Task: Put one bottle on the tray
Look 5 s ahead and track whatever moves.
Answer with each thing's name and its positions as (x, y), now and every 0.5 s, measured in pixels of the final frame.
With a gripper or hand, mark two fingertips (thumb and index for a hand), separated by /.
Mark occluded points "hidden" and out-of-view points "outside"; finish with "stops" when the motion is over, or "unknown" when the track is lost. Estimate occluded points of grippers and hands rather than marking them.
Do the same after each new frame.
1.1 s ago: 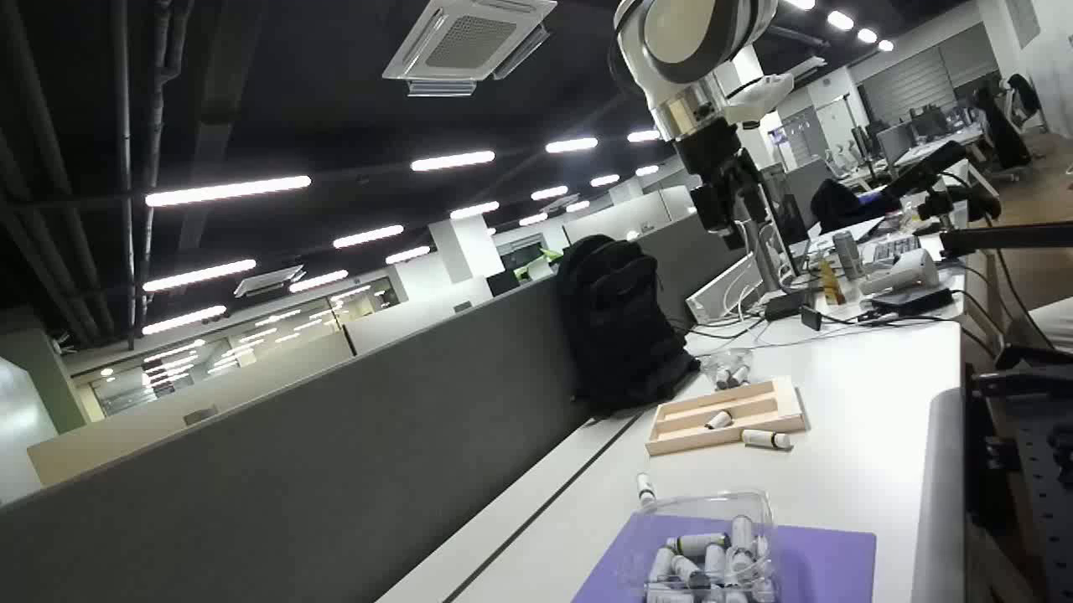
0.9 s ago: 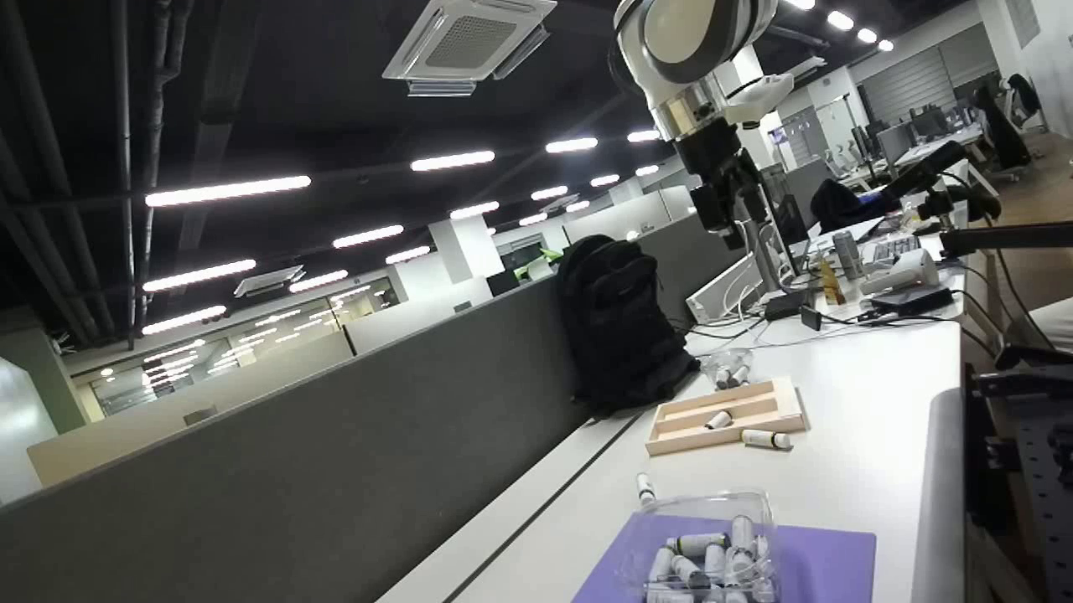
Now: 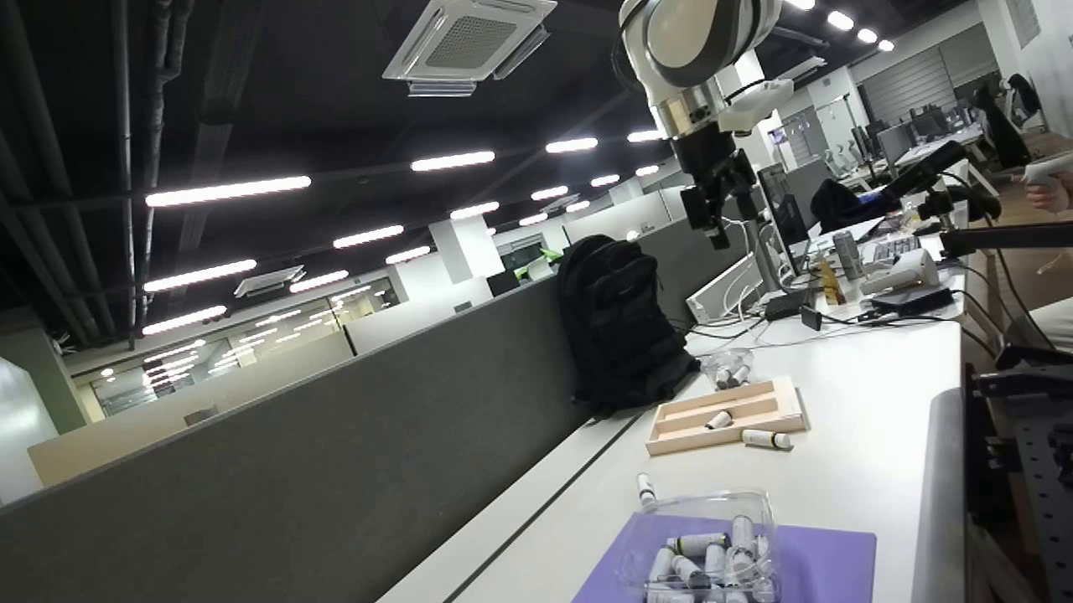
human hand: (1055, 164)/(1026, 189) (1048, 223)/(1023, 246) (1065, 145)/(1050, 164) (1065, 188)/(1044, 211) outside outside outside outside outside outside outside
gripper: (748, 219)/(723, 246) (746, 270)/(707, 291) (746, 327)/(704, 342) (757, 341)/(713, 357) (774, 382)/(730, 399) (785, 412)/(744, 432) (788, 420)/(756, 438) (781, 430)/(767, 437) (781, 424)/(751, 443) (768, 415)/(732, 440) (790, 423)/(752, 450)

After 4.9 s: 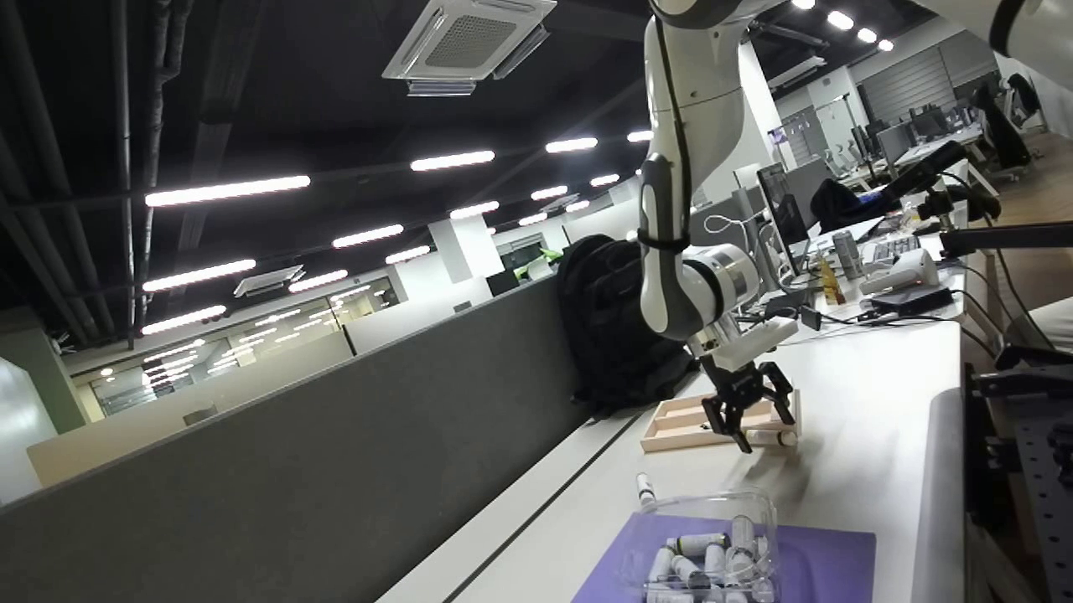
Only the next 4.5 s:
small white bottle: (770, 437) (770, 437) (770, 438) (768, 438) (765, 435) (747, 412) (726, 376) (729, 378) (736, 398) (741, 410)
human hand: outside outside outside outside outside outside (1055, 190)/(1029, 212) (1050, 198)/(1024, 218) (1055, 176)/(1029, 200) (1058, 161)/(1033, 188)
gripper: (786, 422)/(748, 448) (811, 425)/(772, 452) (809, 418)/(770, 444) (797, 427)/(772, 444) (788, 435)/(777, 442) (761, 417)/(750, 424) (748, 377)/(735, 381) (752, 379)/(735, 384) (756, 374)/(716, 385) unknown

